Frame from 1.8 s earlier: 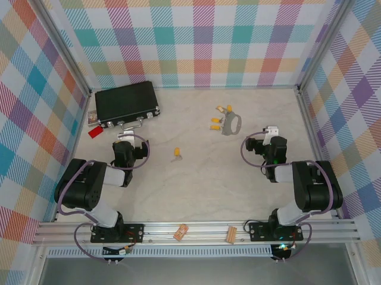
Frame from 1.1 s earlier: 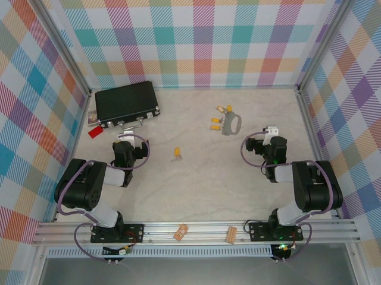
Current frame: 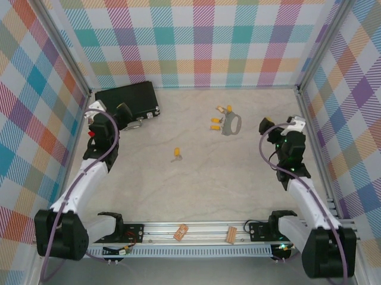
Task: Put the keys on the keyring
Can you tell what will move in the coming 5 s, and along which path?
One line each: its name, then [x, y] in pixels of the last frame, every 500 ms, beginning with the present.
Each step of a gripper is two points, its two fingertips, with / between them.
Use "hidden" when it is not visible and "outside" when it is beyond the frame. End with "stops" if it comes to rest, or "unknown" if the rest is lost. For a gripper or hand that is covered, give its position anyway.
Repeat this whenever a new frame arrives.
metal keyring holder with yellow-tagged keys: [229, 122] [229, 122] [229, 122] [229, 122] [229, 122] [229, 122] [229, 122] [221, 128] [208, 143] [200, 156] [199, 159]
robot's left gripper: [101, 119]/[120, 107] [133, 143]/[150, 134] [179, 145]/[194, 146] [211, 134]/[218, 137] [220, 133]/[225, 135] [221, 131]/[226, 134] [224, 132]/[224, 132] [216, 134]/[216, 134] [204, 137]/[204, 137] [200, 136]/[200, 136] [201, 133]/[201, 133]
robot's right gripper: [268, 119]/[288, 126] [250, 120]/[266, 127] [234, 129]/[250, 136] [241, 137]/[256, 145] [243, 135]/[257, 144] [243, 135]/[257, 145] [243, 134]/[257, 144] [242, 135]/[255, 144] [230, 136]/[238, 137] [214, 136]/[217, 134] [204, 141]/[205, 138]

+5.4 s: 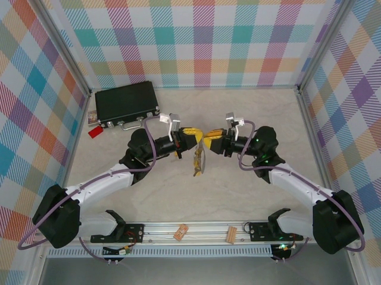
metal keyring holder with yellow-tagged keys: [199, 158] [199, 151] [200, 150] [202, 147] [205, 152] [200, 143] [204, 137] [210, 133] [213, 136] [210, 136] [204, 141]
robot's left gripper: [202, 133]/[202, 133] [203, 133]/[203, 133] [202, 130]/[204, 133] [189, 126]/[192, 130] [190, 128]/[193, 133] [187, 131]/[190, 136] [185, 133]/[189, 137] [188, 131]/[192, 135] [188, 132]/[192, 136] [189, 132]/[193, 136] [193, 134]/[196, 139]
robot's right gripper: [204, 140]/[205, 136] [203, 139]/[203, 136] [203, 137]/[203, 137] [205, 137]/[205, 137] [207, 136]/[207, 136] [204, 132]/[204, 132] [210, 124]/[210, 124] [216, 122]/[216, 122] [218, 121]/[218, 121] [214, 125]/[215, 125] [207, 136]/[207, 136]

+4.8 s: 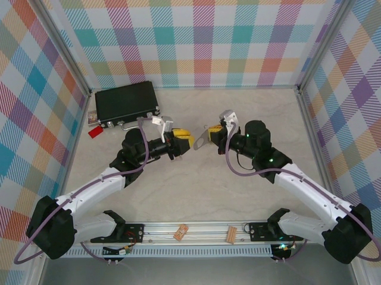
metal keyring holder with yellow-tagged keys: [204, 137] [204, 146] [203, 154] [203, 153] [204, 144] [204, 143] [202, 140] [198, 136] [202, 140] [203, 138] [201, 140]
robot's left gripper: [189, 133]/[193, 138] [196, 136]/[199, 140] [200, 136]/[201, 139] [202, 138]/[202, 138] [201, 133]/[201, 133] [199, 125]/[199, 125] [199, 122]/[199, 122] stops
robot's right gripper: [209, 130]/[209, 130] [207, 140]/[207, 140] [206, 141]/[206, 141] [207, 141]/[207, 141] [210, 139]/[218, 131] [218, 125]/[224, 122] [204, 132]/[206, 129] [202, 128]/[203, 126] [205, 120]/[206, 118] [203, 120]/[204, 119] [203, 121]/[203, 121]

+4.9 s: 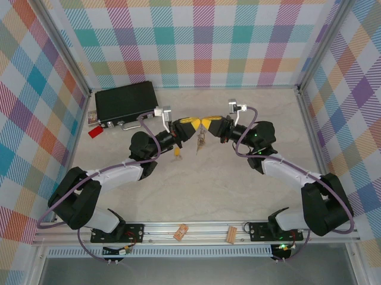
metal keyring holder with yellow-tagged keys: [201, 139] [202, 145] [201, 153] [201, 154] [201, 155] [201, 158] [198, 159] [199, 161] [197, 158] [198, 157] [199, 156]
robot's left gripper: [199, 120]/[199, 120] [189, 117]/[191, 120] [189, 131]/[192, 135] [192, 139]/[195, 143] [195, 141]/[196, 144] [184, 135]/[188, 139] [191, 141]/[194, 144] [195, 141]/[197, 144] [198, 144]/[198, 145] [198, 143]/[198, 143] [197, 139]/[197, 139]
robot's right gripper: [203, 120]/[203, 120] [203, 126]/[203, 126] [200, 139]/[200, 138] [201, 141]/[201, 141] [200, 142]/[200, 142] [202, 142]/[202, 142] [199, 143]/[199, 143] [199, 145]/[199, 144] [199, 144]/[199, 144] [199, 144]/[200, 141] [203, 139]/[203, 137]

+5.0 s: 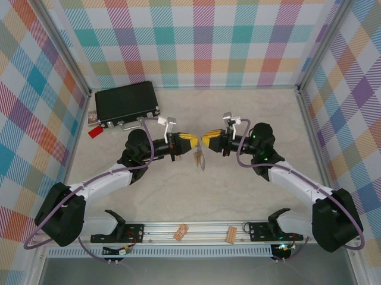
metal keyring holder with yellow-tagged keys: [199, 156] [199, 156] [199, 156] [199, 156] [198, 155] [201, 157] [205, 161] stops
robot's left gripper: [197, 139]/[197, 139] [197, 139]/[197, 139] [197, 138]/[197, 138] [198, 138]/[198, 138] [193, 132]/[196, 140] [169, 130]/[184, 135] [167, 154]/[179, 155] [174, 153]/[183, 155] [177, 154]/[185, 155] [177, 163]/[185, 164] [174, 161]/[181, 162]
robot's right gripper: [203, 139]/[203, 137] [202, 137]/[202, 135] [200, 139]/[201, 137] [199, 139]/[199, 138] [199, 139]/[199, 139] [201, 142]/[201, 142] [205, 148]/[205, 148] stops

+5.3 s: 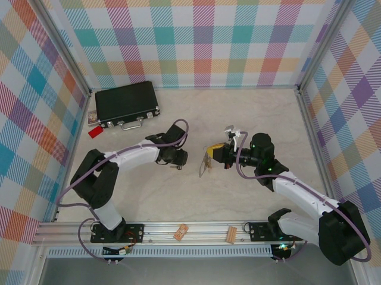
robot's left gripper: [175, 158]/[183, 160] [176, 163]/[183, 165] [170, 163]/[177, 165] [169, 162]/[176, 164] [169, 165]/[174, 165] [170, 164]/[173, 163] [171, 165]/[174, 164] [169, 163]/[172, 162] [170, 165]/[173, 163] stops

